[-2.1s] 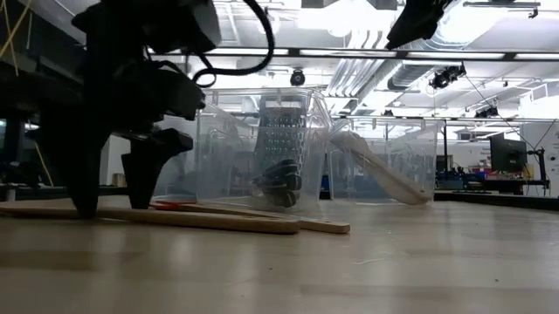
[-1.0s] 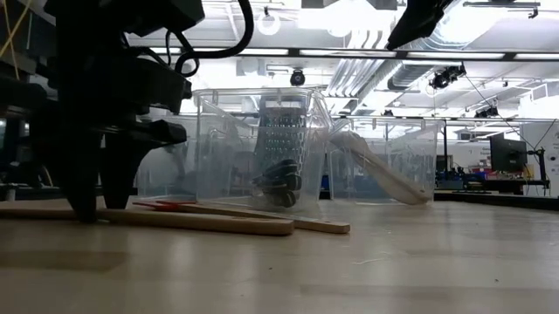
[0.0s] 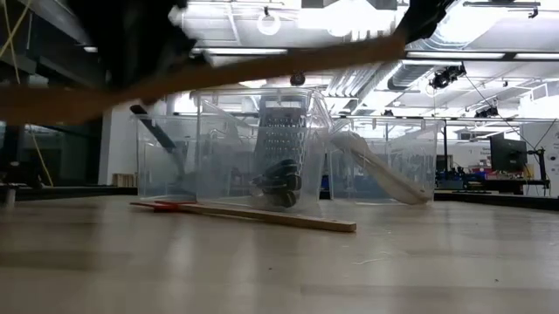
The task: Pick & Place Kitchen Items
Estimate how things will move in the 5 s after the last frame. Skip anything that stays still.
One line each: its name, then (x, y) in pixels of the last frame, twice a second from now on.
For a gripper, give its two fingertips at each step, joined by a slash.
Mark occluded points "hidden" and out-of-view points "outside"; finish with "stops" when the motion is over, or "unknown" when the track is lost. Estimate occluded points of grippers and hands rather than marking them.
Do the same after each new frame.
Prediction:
wooden spoon: (179, 81) (172, 5) (260, 13) (285, 27) (293, 26) (302, 25) (316, 16) (334, 2) stops
robot's left gripper: (146, 90)/(131, 79) outside outside (285, 22)/(286, 23) (286, 29)/(286, 31) (284, 23)/(282, 27) (299, 2)/(296, 7) outside outside outside outside
robot's right gripper: (392, 42)/(390, 49) (392, 22)/(386, 35) (388, 16)/(383, 30) (393, 9)/(389, 19) outside outside outside/(354, 15) outside/(343, 10) outside/(333, 6) outside/(336, 3) outside/(339, 1)

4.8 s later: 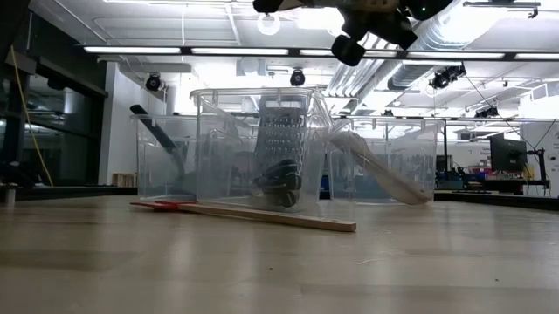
wooden spoon: (330, 3) (335, 6) (340, 15) (345, 48) (350, 80) (351, 91) (351, 97) (356, 109) (367, 127) (374, 137) (375, 147)
robot's left gripper: outside outside outside outside/(300, 1) (280, 25)/(286, 27) (262, 41)/(267, 39) (233, 42)/(241, 34) (210, 47)/(217, 32) (210, 55)/(216, 39) (212, 49)/(217, 32) (210, 50)/(216, 33)
robot's right gripper: outside/(339, 1) outside/(338, 1) outside/(334, 10) (337, 32)/(335, 40) (355, 96)/(357, 100) (363, 116)/(366, 118) (358, 113)/(362, 116) (360, 127)/(364, 128) (370, 141)/(375, 141) (376, 153)/(382, 153) (373, 153)/(378, 155)

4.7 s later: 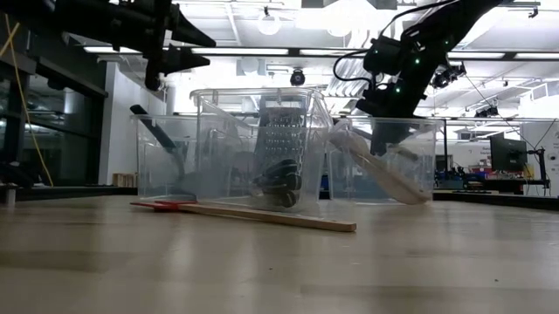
wooden spoon: (376, 139) (374, 152) (378, 161) (388, 164) stops
robot's left gripper: (211, 49)/(217, 31) (209, 52)/(215, 35) (208, 56)/(215, 40) (210, 56)/(216, 39) (202, 57)/(206, 41) (177, 100)/(180, 87) (157, 134)/(155, 123) (144, 143)/(129, 132) (152, 168)/(134, 169) (157, 171)/(162, 166) (143, 178)/(144, 177)
robot's right gripper: (373, 153)/(379, 154) (371, 153)/(379, 156) (363, 138)/(373, 144) (359, 122)/(368, 129) (355, 88)/(363, 98) (351, 57)/(357, 70) (367, 21)/(368, 44) (378, 39)/(382, 61) (393, 75)/(402, 89) (381, 79)/(386, 87) (401, 83)/(404, 87)

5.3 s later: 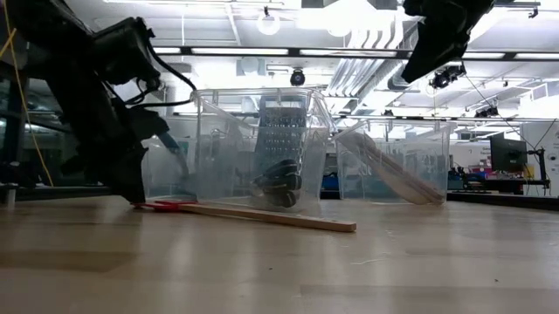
red spatula with wooden handle: (243, 215) (260, 212) (264, 211) (259, 211) (259, 211) (259, 211) (259, 211) (259, 211) (259, 211) (260, 211) (300, 214)
robot's left gripper: (146, 190)/(146, 190) (152, 198)/(152, 198) (128, 188)/(128, 188) (135, 152)/(135, 152) (133, 105)/(133, 105) (141, 75)/(143, 63) (139, 71)/(142, 56) (139, 71)/(142, 56) (138, 71)/(142, 55) (134, 71)/(138, 55) (133, 70)/(137, 53)
robot's right gripper: (404, 78)/(408, 82) (410, 81)/(413, 84) (416, 83)/(418, 86) (440, 60)/(432, 73) (445, 55)/(426, 70) (407, 139)/(384, 146) (379, 198)/(368, 193) (377, 198)/(364, 194) (385, 221)/(370, 216) (386, 222)/(380, 220) (433, 226)/(432, 226)

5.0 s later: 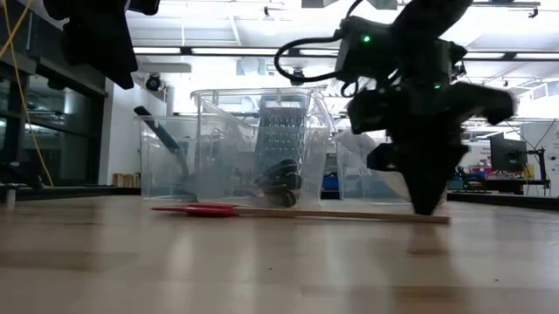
red spatula with wooden handle: (300, 214) (295, 212) (295, 212) (296, 212) (298, 212) (300, 212) (341, 212) (362, 161) (348, 72) (360, 15) hidden
robot's left gripper: (133, 70)/(137, 53) (137, 67)/(140, 49) (134, 67)/(137, 48) (133, 67)/(136, 48) (132, 67)/(136, 48) (132, 67)/(136, 48) (129, 66)/(132, 46) (130, 65)/(133, 45) (146, 33)/(148, 10) outside outside
robot's right gripper: (433, 226)/(432, 226) (436, 199)/(436, 199) (364, 179)/(358, 180) (362, 217)/(352, 213) (391, 235)/(381, 230) (399, 236)/(395, 234) (432, 223)/(427, 223) (455, 168)/(449, 171) (440, 105)/(434, 109) (409, 43)/(404, 47) outside/(348, 1)

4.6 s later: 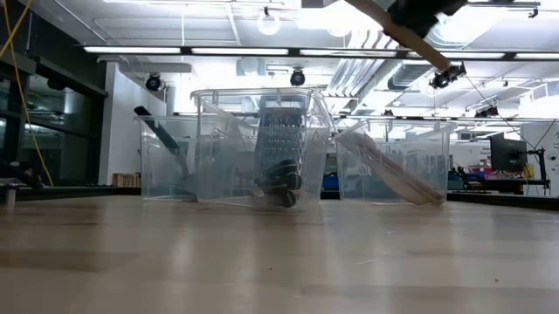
red spatula with wooden handle: (362, 3) hidden hidden hidden hidden (318, 1) (300, 2) (248, 14) (219, 51) (199, 91) (184, 122)
robot's left gripper: outside outside outside outside outside outside outside outside (219, 45)/(224, 44) (203, 84)/(207, 85) (188, 114)/(193, 113)
robot's right gripper: (398, 30)/(393, 35) outside outside outside outside outside outside outside/(322, 11) (323, 13)/(323, 33) (323, 23)/(325, 42) (323, 29)/(327, 47)

